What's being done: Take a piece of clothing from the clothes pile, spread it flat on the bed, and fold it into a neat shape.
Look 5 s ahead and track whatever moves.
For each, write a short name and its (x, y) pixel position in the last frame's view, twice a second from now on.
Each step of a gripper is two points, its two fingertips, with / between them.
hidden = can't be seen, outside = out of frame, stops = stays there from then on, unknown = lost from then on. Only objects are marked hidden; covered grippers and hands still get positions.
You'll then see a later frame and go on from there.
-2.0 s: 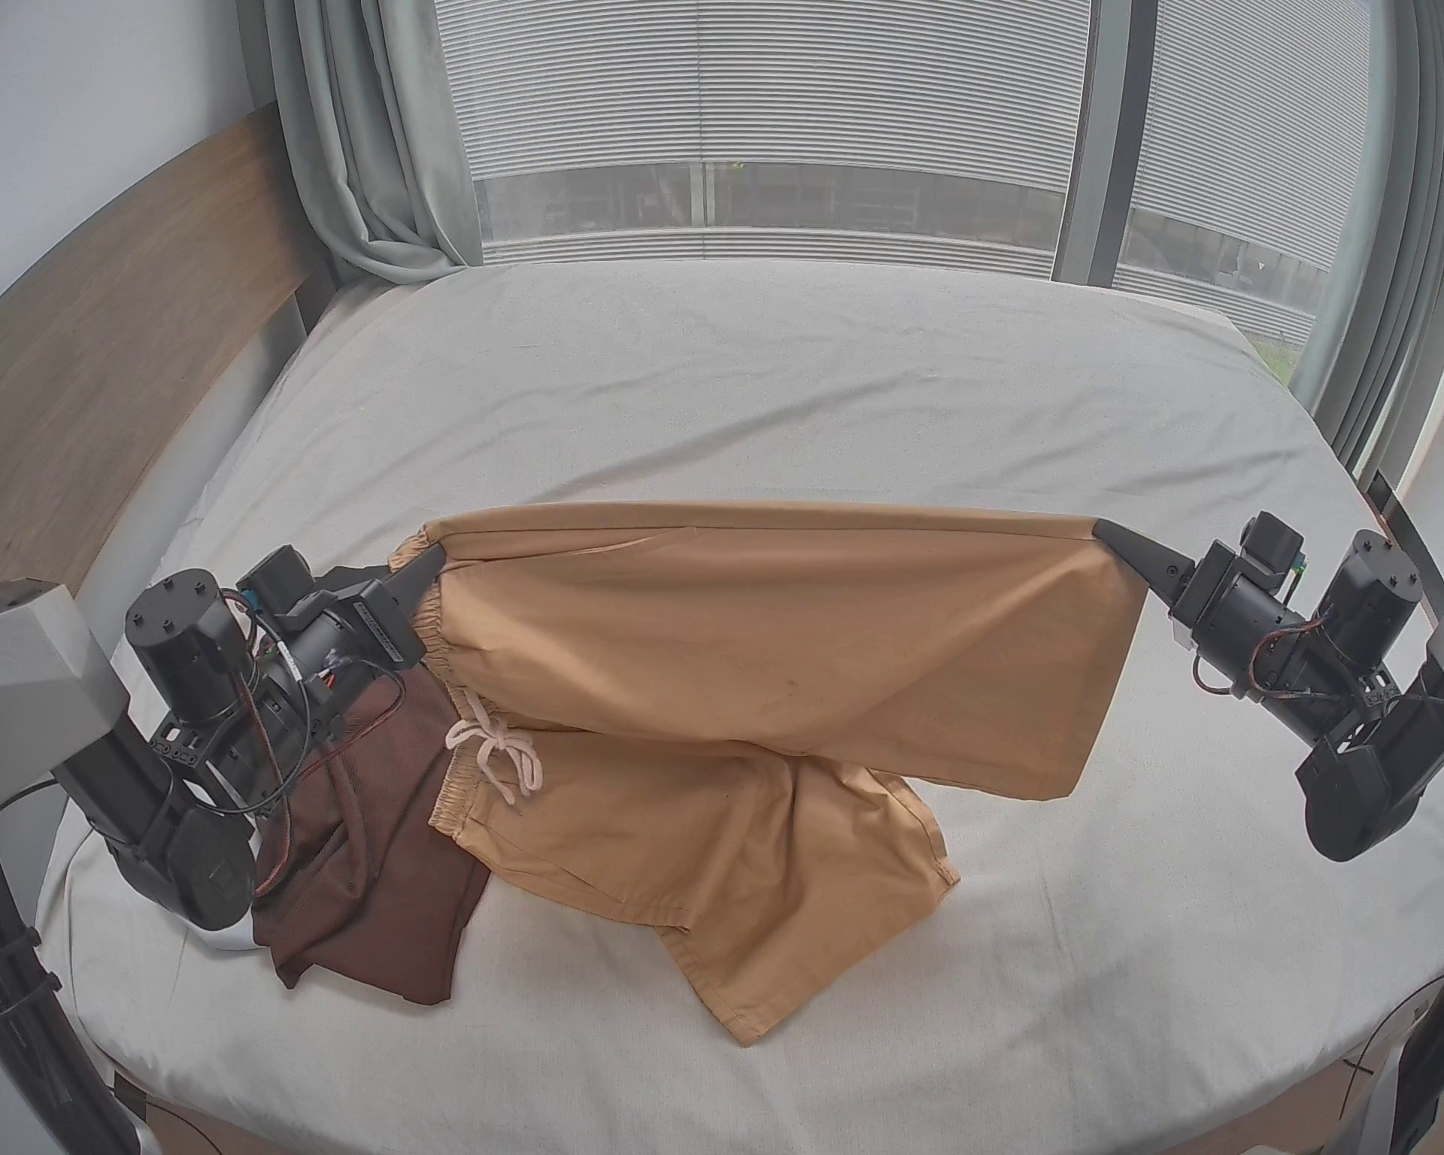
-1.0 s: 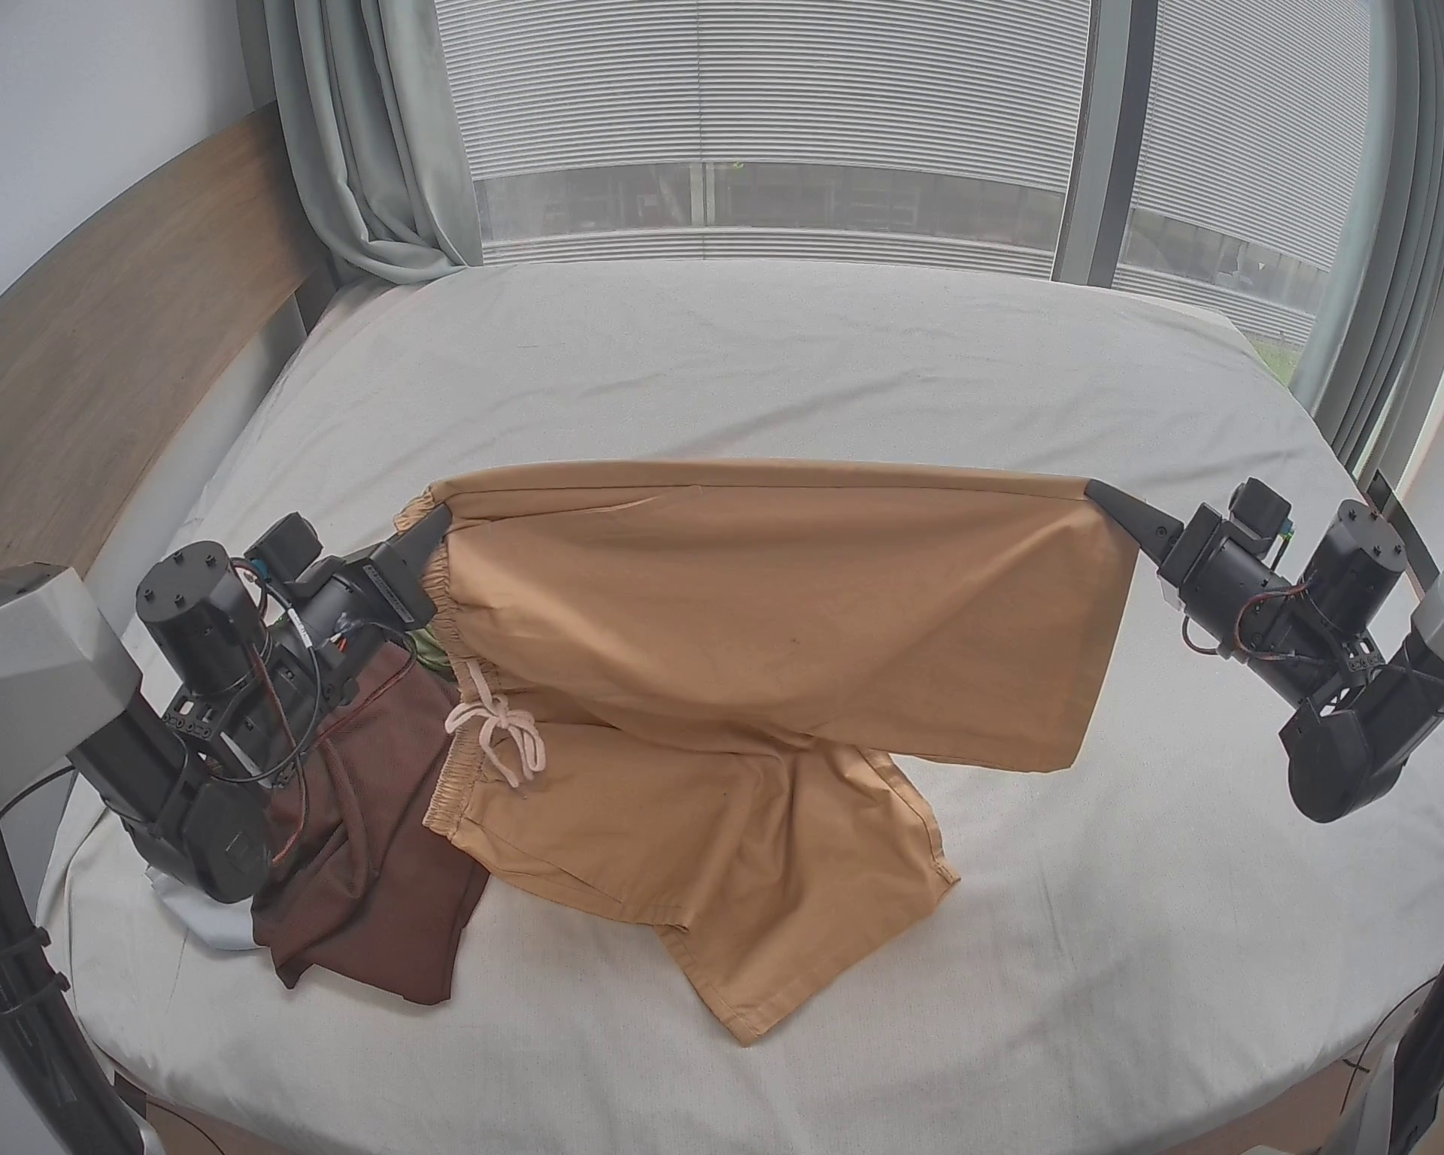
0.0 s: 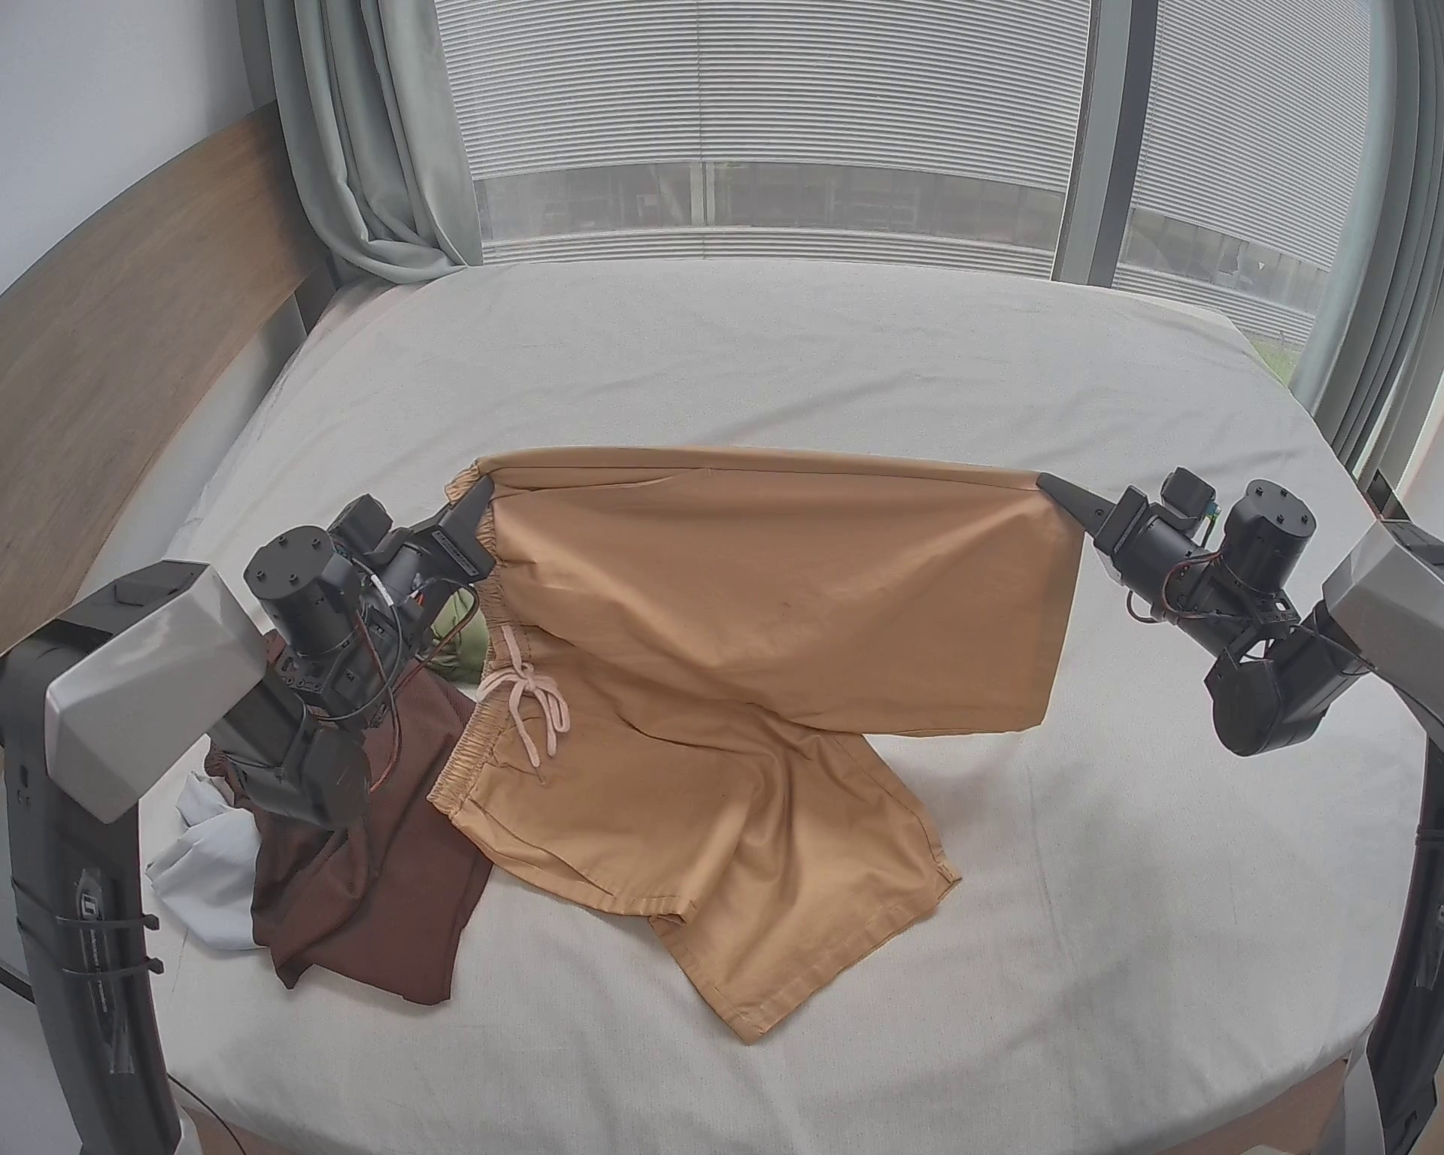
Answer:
tan drawstring shorts: (749, 688) (743, 692) (722, 730) (719, 745) stops
robot's left gripper: (473, 482)/(477, 480) (482, 486)/(486, 485) (467, 499)/(527, 464) (459, 527)/(524, 484) (441, 607)/(508, 569) (401, 674)/(474, 661) (400, 717)/(475, 711) (404, 722)/(479, 717) stops
robot's right gripper: (1052, 477)/(1053, 479) (1033, 484)/(1034, 486) (1007, 461)/(1031, 490) (999, 498)/(1032, 532) (979, 579)/(1018, 609) (963, 703)/(1014, 713) (964, 757)/(1019, 757) (956, 781)/(1012, 780) (947, 813)/(1002, 815) (940, 831)/(996, 833) (907, 870)/(966, 869)

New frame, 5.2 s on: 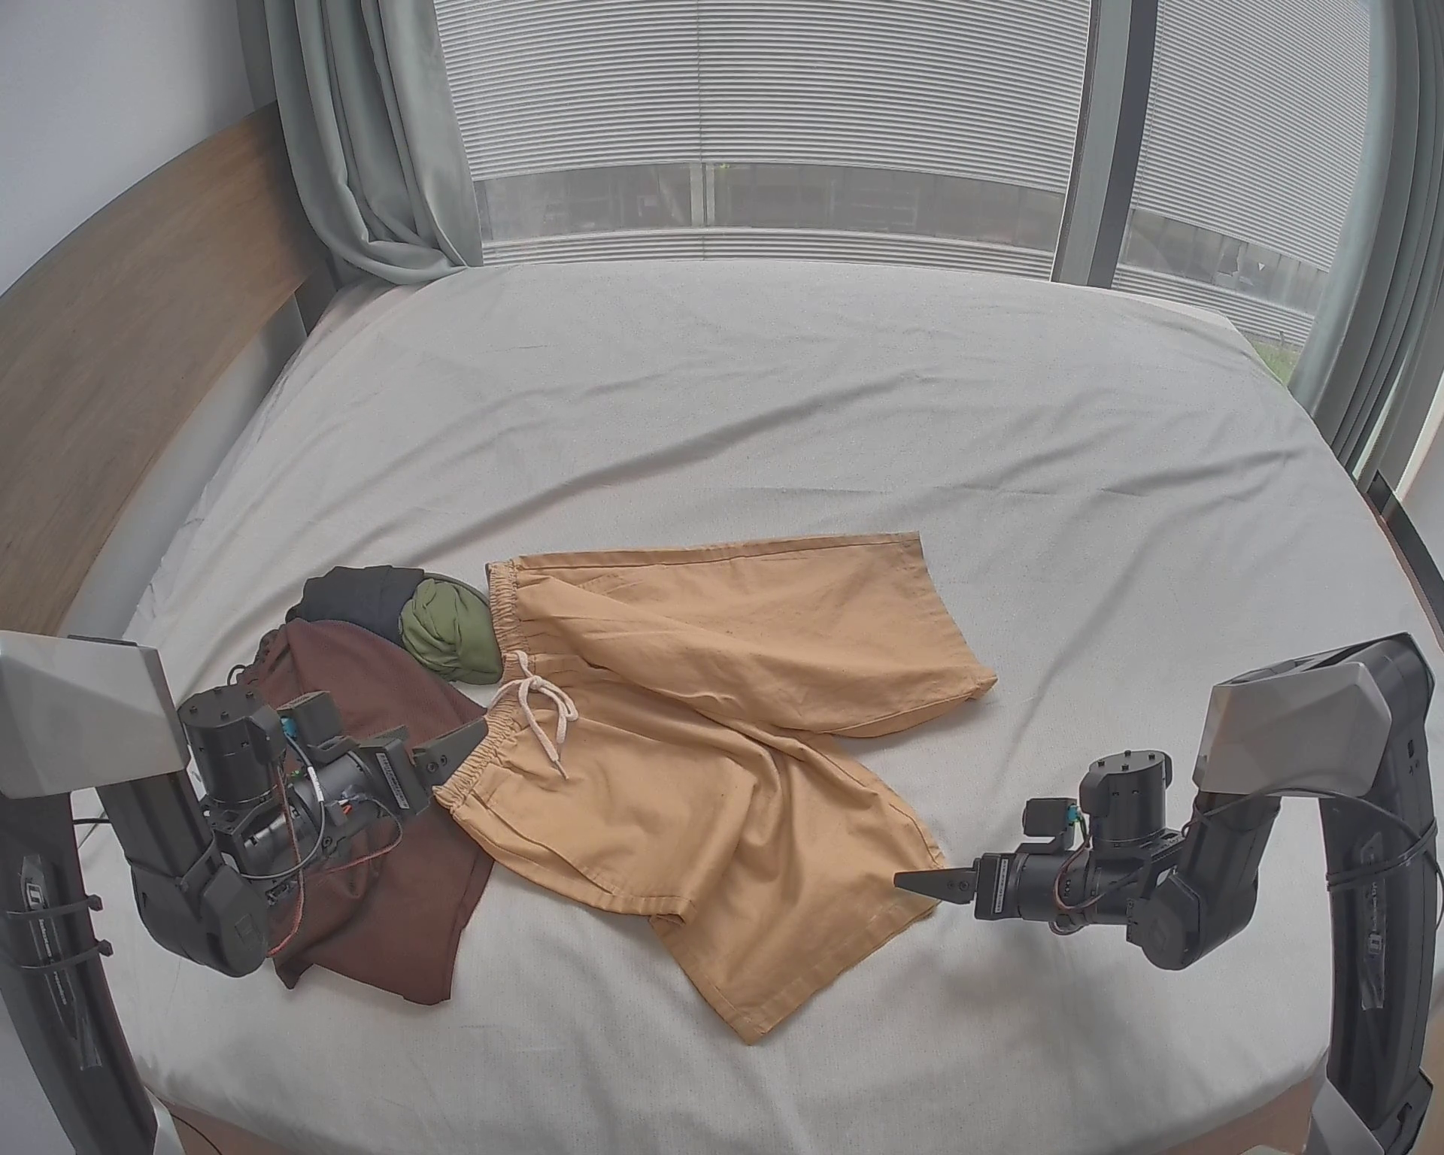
robot's left gripper: (407, 728)/(481, 723) (407, 726)/(482, 722) (409, 730)/(484, 726) (411, 733)/(486, 729) (416, 741)/(491, 737) (419, 748)/(493, 744) (418, 759)/(491, 755) (420, 784)/(492, 777) (435, 795)/(504, 784) (440, 788)/(511, 775) (472, 780)/(477, 778)
robot's right gripper: (900, 877)/(959, 874) (904, 879)/(942, 879) (946, 847)/(950, 847) (974, 779)/(978, 780) (991, 738)/(994, 739) (986, 727)/(1007, 732) (997, 716)/(1052, 727) (987, 728)/(1045, 733) (987, 727)/(1046, 731) (985, 729)/(1043, 734) (980, 754)/(1039, 758)

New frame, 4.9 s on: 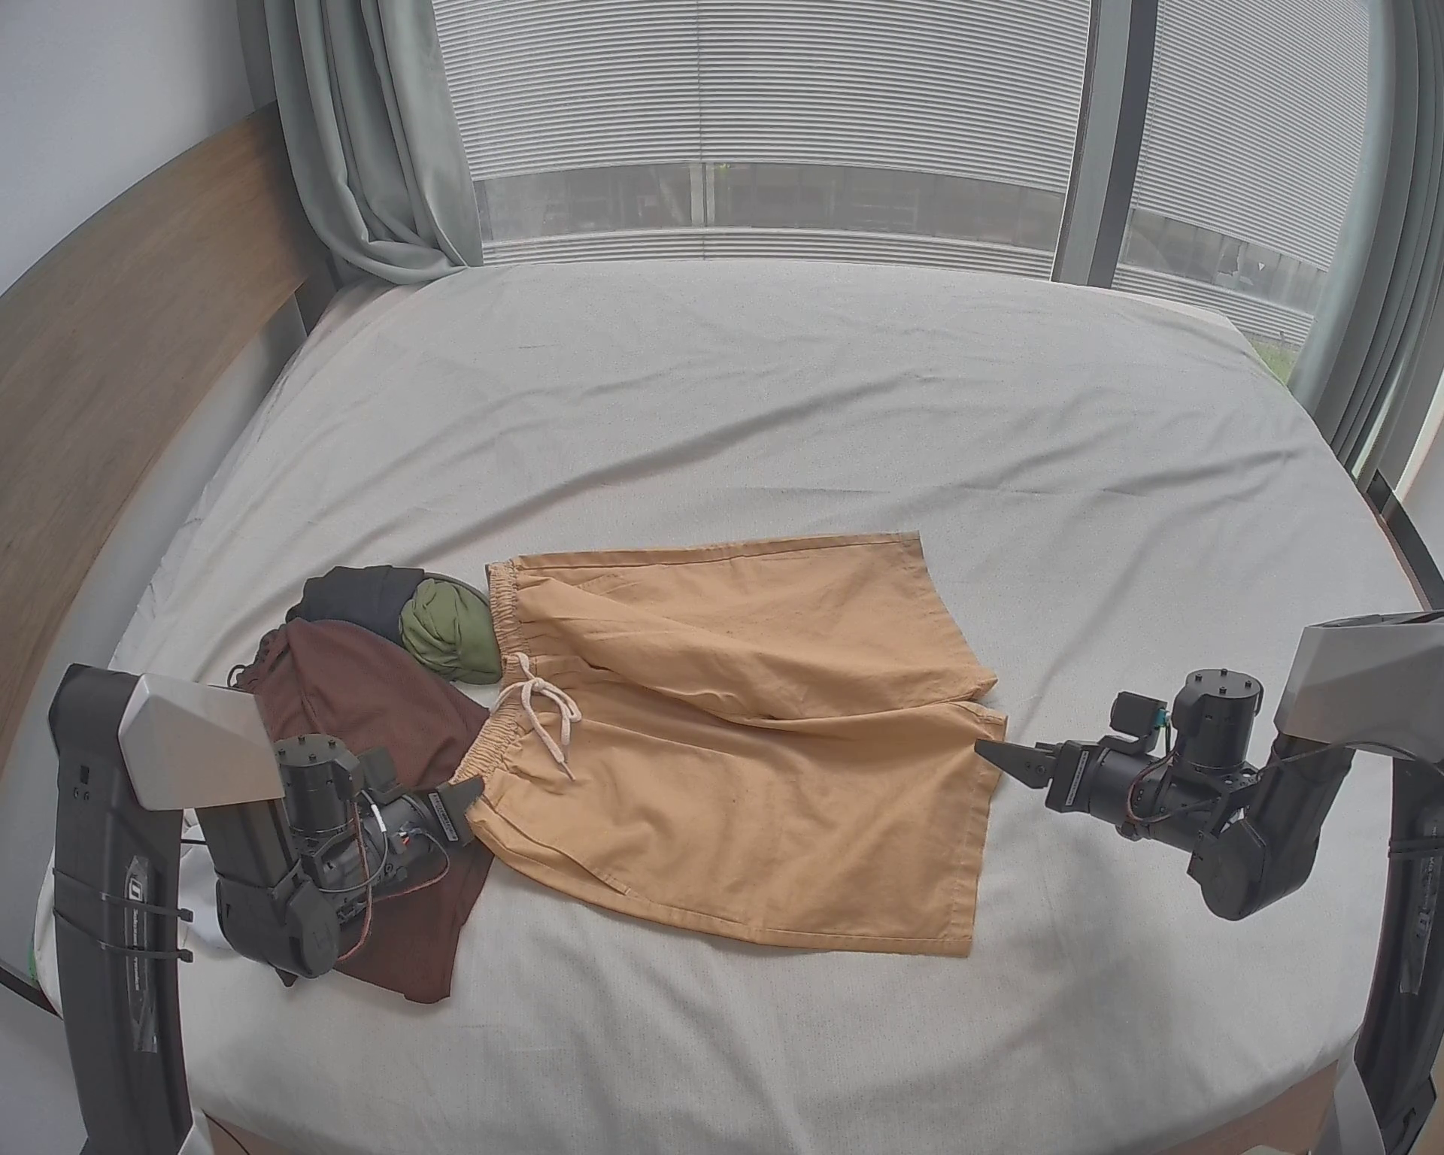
tan drawstring shorts: (733, 740) (733, 740) (733, 740) (733, 740) (734, 741) (735, 747) (737, 752) (738, 758) (738, 770) (738, 788) (737, 804)
robot's left gripper: (469, 780)/(480, 778) (475, 781)/(481, 780) (476, 781)/(482, 780) (475, 779)/(481, 778) (474, 777)/(480, 776) (474, 779)/(480, 778) (479, 819)/(485, 818) (471, 850)/(477, 850) (465, 866)/(471, 866) (463, 918)/(470, 919) (462, 945)/(469, 947)
robot's right gripper: (982, 739)/(1040, 743) (969, 848)/(1033, 842) (931, 908)/(995, 897) (905, 937)/(970, 922) (924, 942)/(957, 934) (940, 932)/(944, 931) (956, 933)/(960, 932) (975, 952)/(979, 951) (1000, 941)/(1004, 940) (1006, 963)/(1010, 962) (1012, 982)/(1016, 980)

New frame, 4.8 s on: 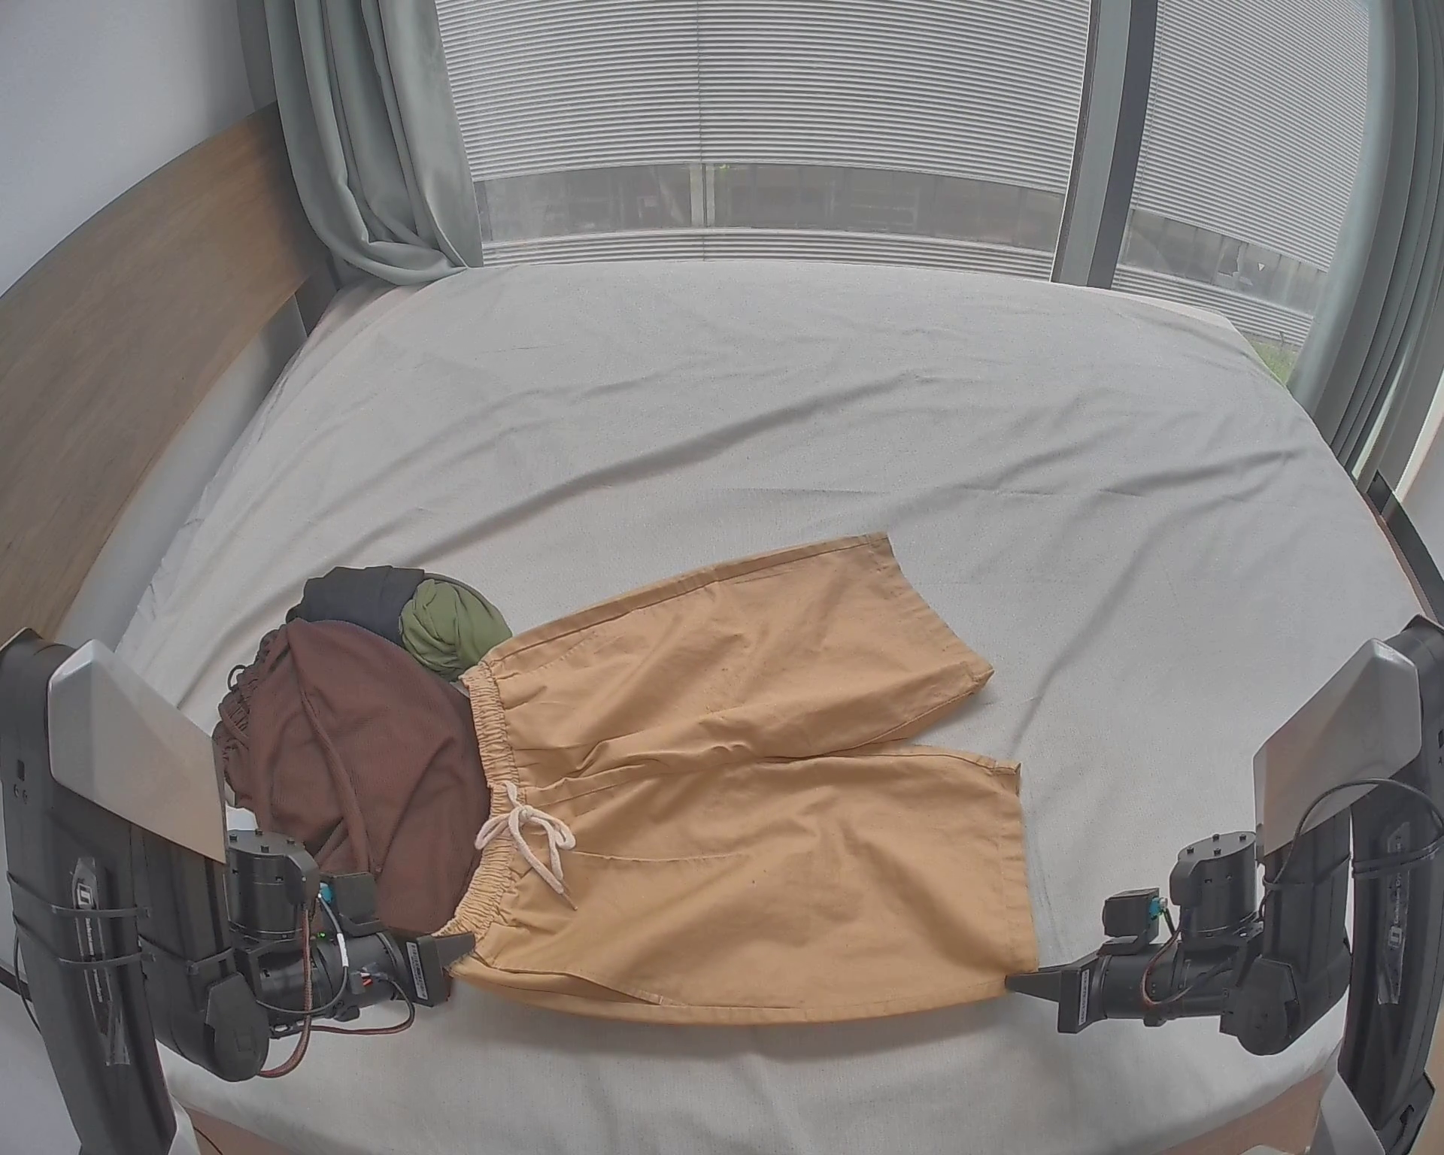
tan drawstring shorts: (738, 799) (736, 812) (736, 819) (736, 801) (735, 784) (733, 769) (733, 746) (732, 725) (730, 713) (728, 703) (725, 692)
robot's left gripper: (463, 937)/(470, 938) (461, 961)/(468, 963) (460, 970)/(467, 972) (463, 920)/(470, 921) (460, 848)/(467, 848) (463, 813)/(470, 812) (458, 780)/(464, 779) (456, 760)/(462, 758) (451, 740)/(457, 738) (446, 727)/(452, 724) (441, 713)/(447, 710)
robot's right gripper: (1011, 976)/(1015, 974) (1013, 993)/(1017, 991) (1017, 998)/(1021, 996) (1020, 962)/(1024, 960) (1018, 893)/(1022, 892) (1021, 857)/(1025, 856) (1022, 762)/(1024, 763) (1013, 704)/(1016, 706) (1007, 661)/(1010, 664) (992, 591)/(994, 594) (962, 553)/(965, 556)

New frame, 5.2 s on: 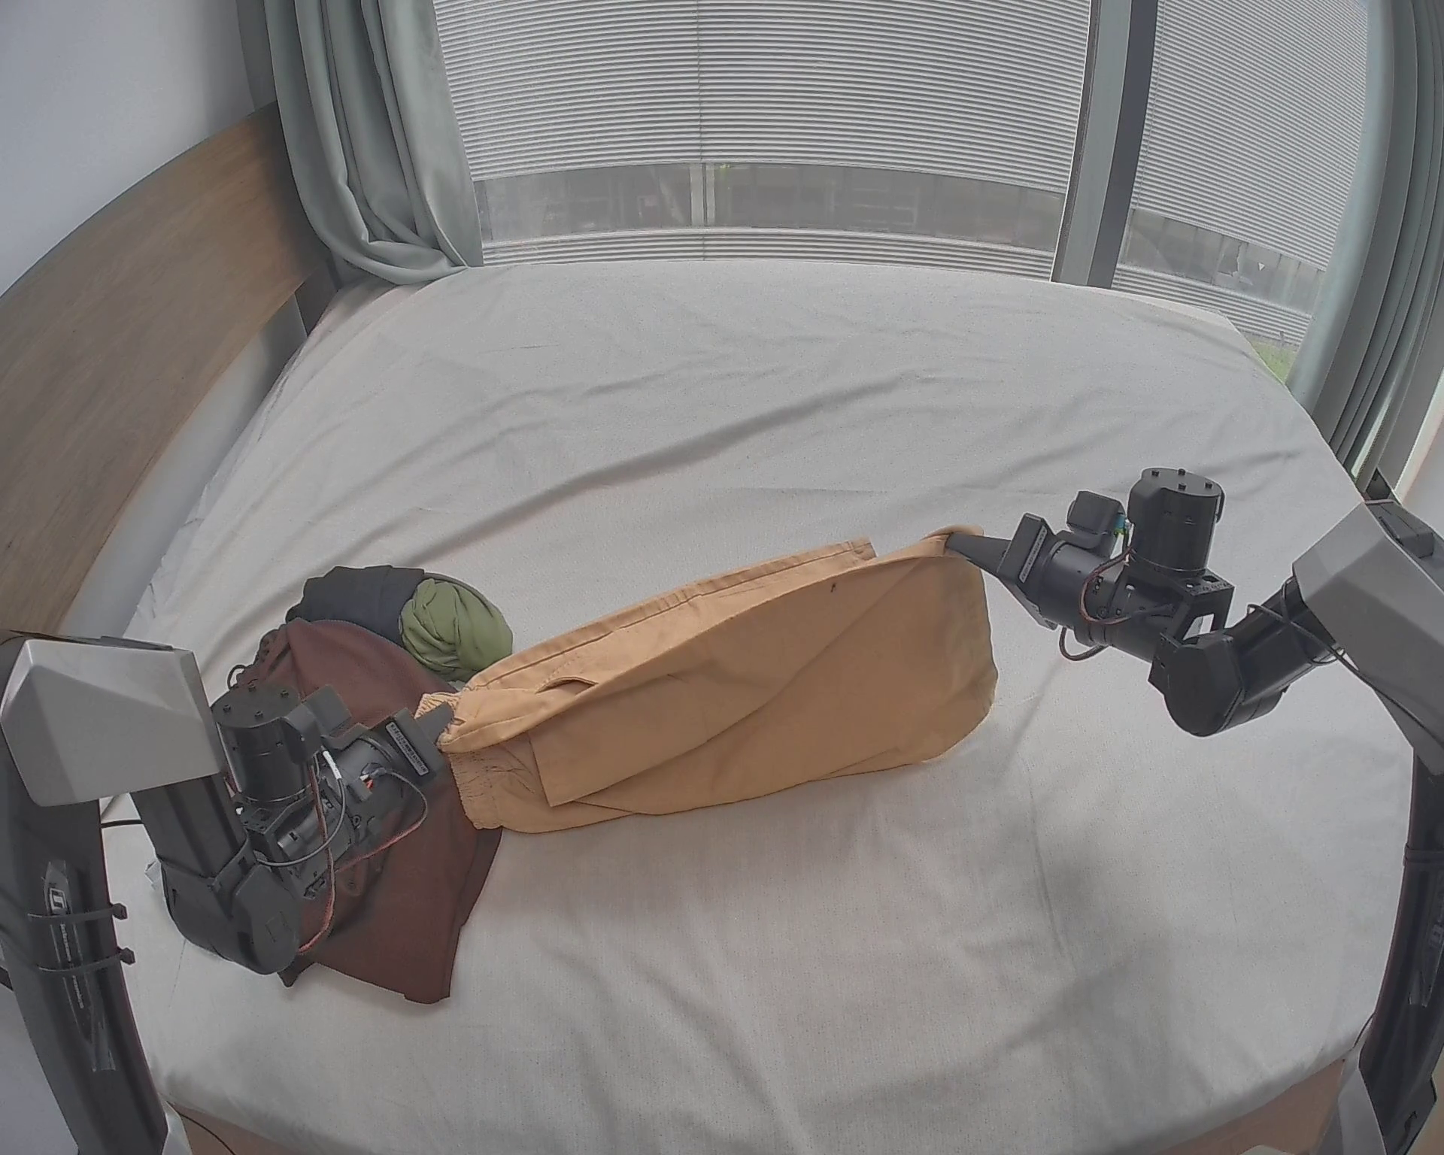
robot's left gripper: (438, 710)/(443, 707) (428, 700)/(433, 697) (435, 694)/(440, 691) (440, 698)/(445, 694) (408, 701)/(462, 657) (400, 693)/(458, 644) (410, 679)/(475, 632) (423, 681)/(495, 640) stops
robot's right gripper: (955, 538)/(958, 541) (943, 515)/(946, 517) (928, 526)/(931, 528) (922, 530)/(925, 533) (898, 499)/(947, 543) (893, 522)/(946, 569) (921, 545)/(969, 595) (917, 608)/(962, 652) (893, 688)/(943, 723) (872, 728)/(924, 760) (844, 725)/(899, 755)

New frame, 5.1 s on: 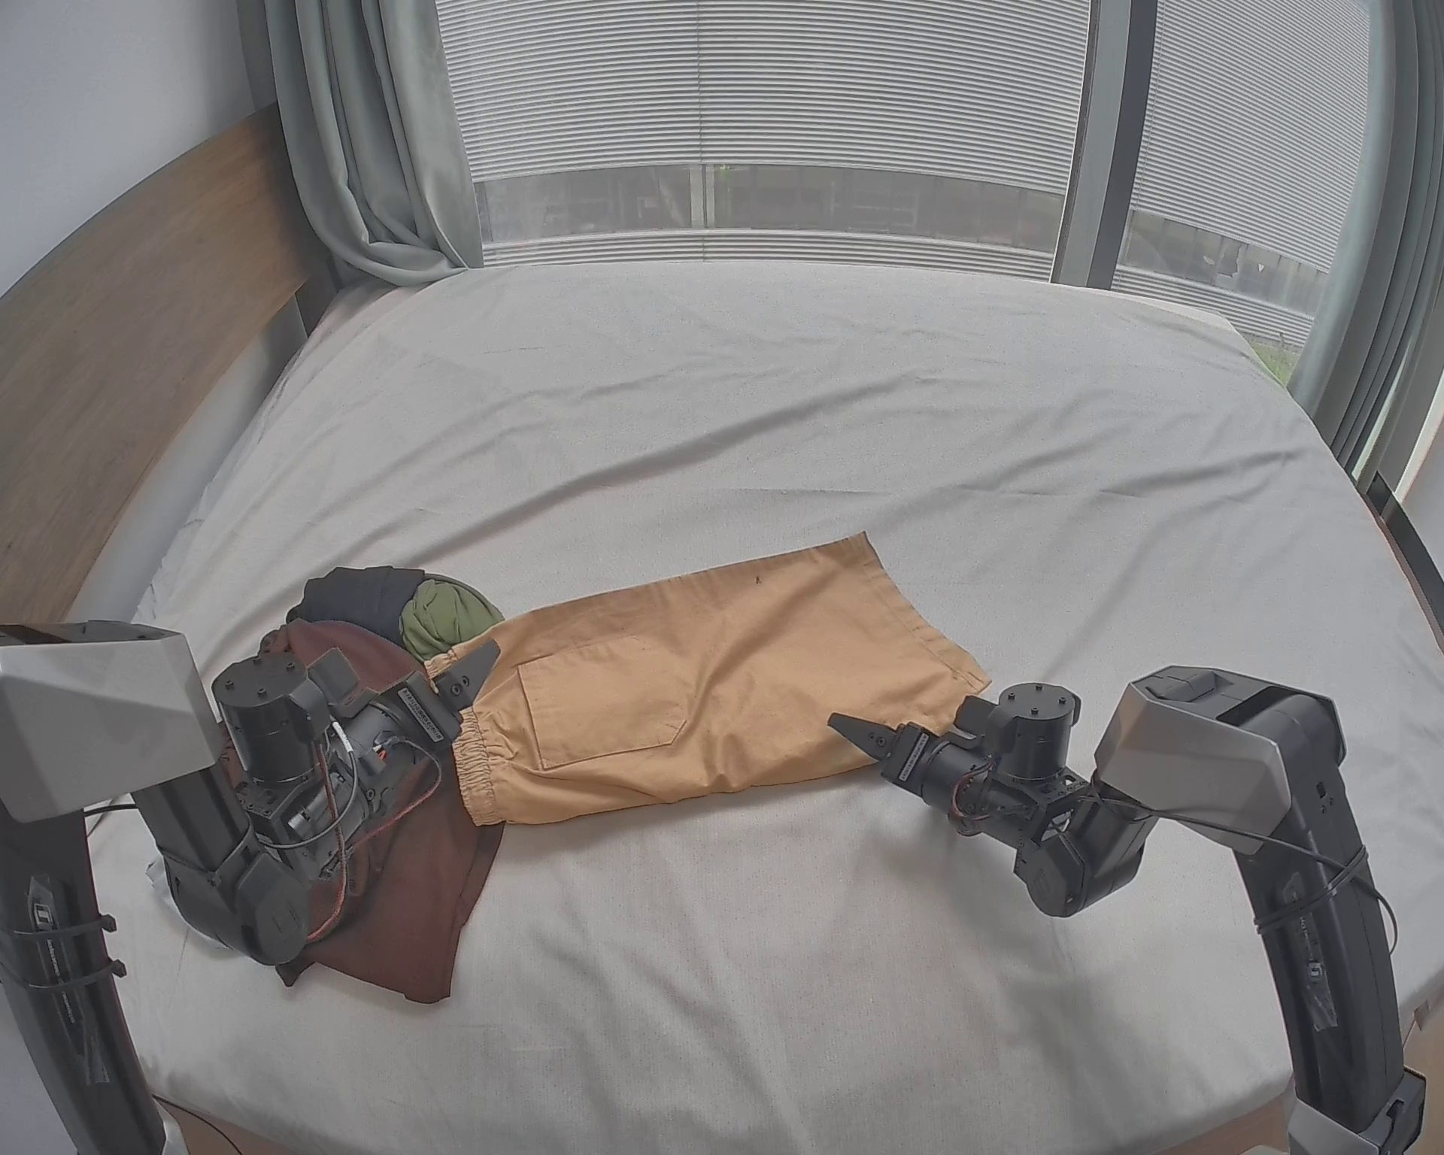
tan drawstring shorts: (713, 684) (713, 684) (713, 684) (722, 702) (748, 734) (780, 776) (808, 815) (817, 826) stops
robot's left gripper: (418, 684)/(491, 645) (420, 685)/(493, 646) (421, 685)/(494, 647) (420, 686)/(493, 647) (419, 690)/(492, 651) (420, 692)/(493, 654) (422, 696)/(495, 657) (428, 711)/(502, 675) (452, 734)/(523, 705) (464, 742)/(534, 716) (478, 780)/(547, 754)
robot's right gripper: (836, 721)/(892, 750) (808, 714)/(861, 747) (835, 736)/(839, 738) (849, 762)/(853, 764) (878, 788)/(882, 790) (923, 851)/(927, 852) (957, 900)/(961, 901) (964, 906)/(974, 908) (931, 933)/(1002, 941) (919, 907)/(982, 902) (926, 801)/(979, 806)

